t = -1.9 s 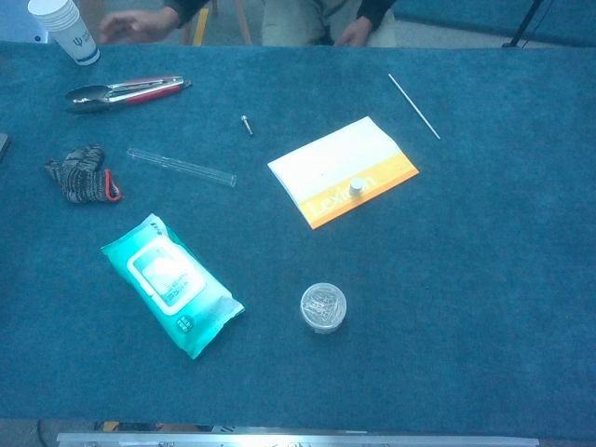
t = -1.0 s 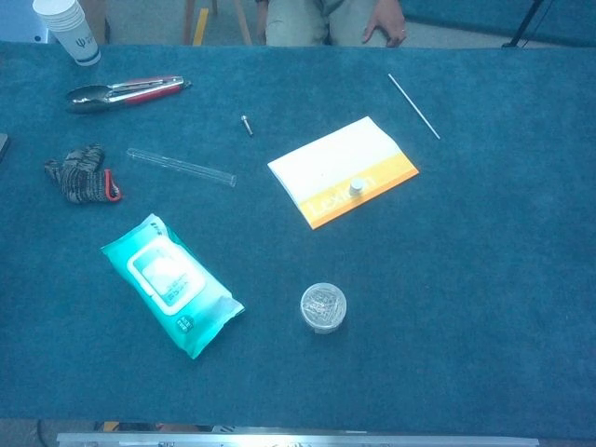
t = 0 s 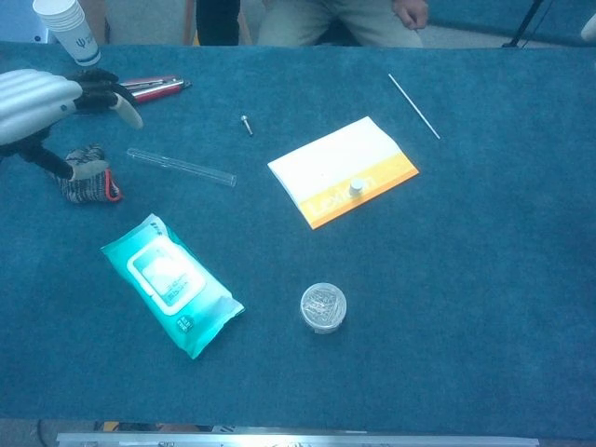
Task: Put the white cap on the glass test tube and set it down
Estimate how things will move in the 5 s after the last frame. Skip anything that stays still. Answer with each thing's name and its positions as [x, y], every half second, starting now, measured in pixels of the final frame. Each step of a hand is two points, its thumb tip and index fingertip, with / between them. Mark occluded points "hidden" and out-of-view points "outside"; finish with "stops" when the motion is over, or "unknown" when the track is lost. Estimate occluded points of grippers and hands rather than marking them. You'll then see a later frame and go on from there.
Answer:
glass test tube: [182, 167] [182, 167] [182, 167] [182, 167] [182, 167] [182, 170] [178, 162] [163, 141] [145, 132] [136, 141] [137, 148]
left robot hand: [106, 165]/[141, 126] [141, 159]/[162, 134] [161, 161]/[175, 140] [166, 169]/[175, 150] [172, 175]/[179, 159] [177, 177]/[182, 164] [177, 170]/[178, 157] [162, 152]/[162, 137] [145, 145]/[146, 128] [136, 154]/[138, 136] [137, 161]/[138, 144]
right robot hand: outside outside outside outside outside outside outside outside [501, 108]/[485, 88] [444, 143]/[430, 128] [404, 169]/[391, 152]
human hand on the left: outside [245, 31]/[221, 44] outside outside outside outside [289, 3]/[294, 6] [304, 7]/[309, 17] [300, 8]/[304, 19] stops
human hand on the right: [398, 12]/[412, 27] [305, 7]/[305, 29] outside outside outside outside [345, 7]/[338, 19] [337, 7]/[333, 28] [331, 7]/[322, 22] stops

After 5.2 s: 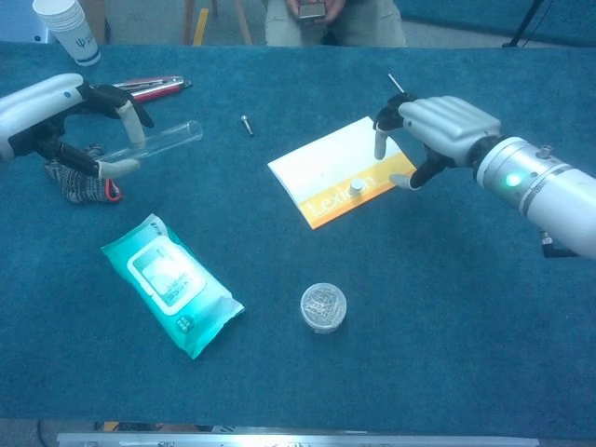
glass test tube: [139, 151] [139, 155] [139, 156] [139, 156] [138, 157] [139, 157] [139, 155] [147, 155] [182, 162] [205, 155] [213, 147]
white cap: [357, 186] [357, 186] [357, 186] [357, 186] [357, 186] [358, 186] [358, 171] [351, 140] [321, 86] [291, 65] [268, 65]
left robot hand: [139, 164]/[140, 146] [138, 168]/[141, 150] [139, 169]/[141, 151] [140, 170]/[142, 152] [139, 170]/[142, 152] [139, 170]/[142, 152] [138, 169]/[141, 151] [144, 169]/[147, 153] [175, 178]/[179, 163] [197, 172]/[201, 158] [208, 165]/[210, 152]
right robot hand: [392, 177]/[379, 157] [372, 190]/[359, 171] [362, 190]/[352, 174] [358, 192]/[349, 176] [357, 192]/[349, 177] [357, 192]/[352, 178] [357, 177]/[354, 163] [350, 146]/[349, 131] [323, 93]/[320, 74] [295, 74]/[290, 52] [272, 74]/[267, 51]
human hand on the right: [328, 8]/[324, 22] [324, 9]/[329, 32] [320, 8]/[329, 29] [322, 10]/[329, 29] [327, 11]/[336, 31] [332, 12]/[344, 32] [333, 12]/[346, 32] [332, 12]/[344, 32] [336, 18]/[341, 32] [333, 16]/[335, 32] [332, 13]/[330, 31]

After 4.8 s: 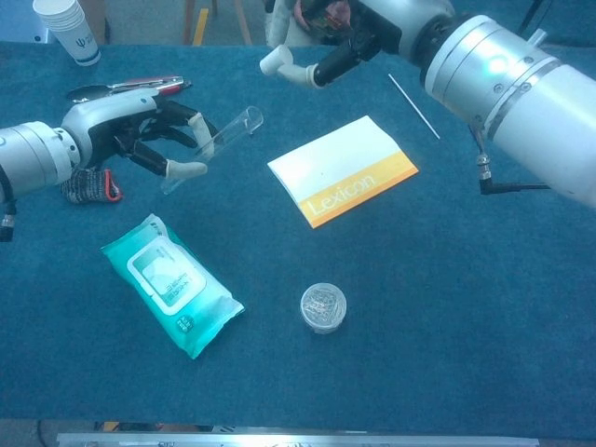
glass test tube: [211, 151] [215, 141] [210, 136] [210, 136] [213, 139] [212, 139] [208, 138] [204, 137] [199, 138] [190, 146] [182, 165]
white cap: [276, 61] [257, 71] [257, 76] [255, 83] [254, 88] [254, 92] [254, 96] [255, 99] [271, 115] [274, 134] [259, 161]
left robot hand: [206, 169]/[209, 156] [210, 160]/[212, 147] [205, 155]/[208, 142] [206, 153]/[208, 141] [209, 156]/[211, 143] [210, 155]/[213, 143] [209, 152]/[211, 139] [207, 149]/[208, 137] [206, 151]/[205, 141] [200, 159]/[198, 149] [190, 177]/[188, 166]
right robot hand: [280, 69]/[275, 47] [261, 80]/[256, 58] [261, 86]/[256, 62] [259, 92]/[253, 69] [257, 96]/[252, 74] [257, 100]/[252, 78] [256, 104]/[252, 83] [256, 108]/[252, 87] [259, 96]/[245, 68] [287, 67]/[267, 33] [353, 28]/[333, 8]
human hand on the left: [305, 9]/[302, 23] outside outside [242, 39]/[236, 44] outside outside outside outside outside [331, 28]/[327, 44] [332, 28]/[329, 44]
human hand on the right: [332, 13]/[330, 31] outside outside [294, 23]/[296, 42] [308, 34]/[303, 41] [310, 36]/[305, 43] outside outside outside [332, 26]/[335, 44] [333, 26]/[336, 44]

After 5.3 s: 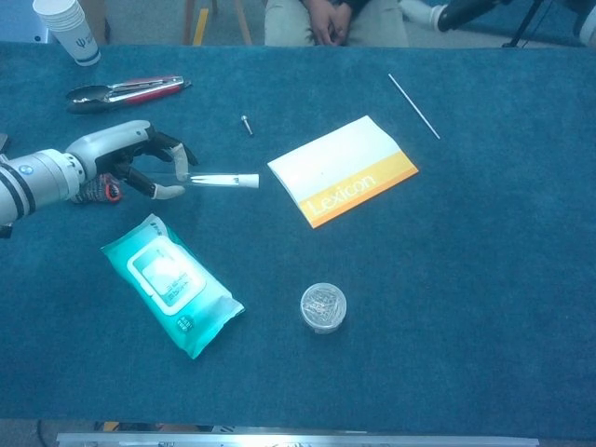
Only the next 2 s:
glass test tube: [180, 180] [180, 194] [180, 202] stops
white cap: [249, 181] [244, 197] [242, 206] stops
left robot hand: [183, 191]/[183, 179] [180, 196]/[187, 177] [146, 169]/[164, 135] [100, 130]/[117, 88] outside
right robot hand: [401, 4]/[382, 0] [427, 2]/[407, 0] [492, 8]/[478, 0] [564, 20]/[559, 0] outside

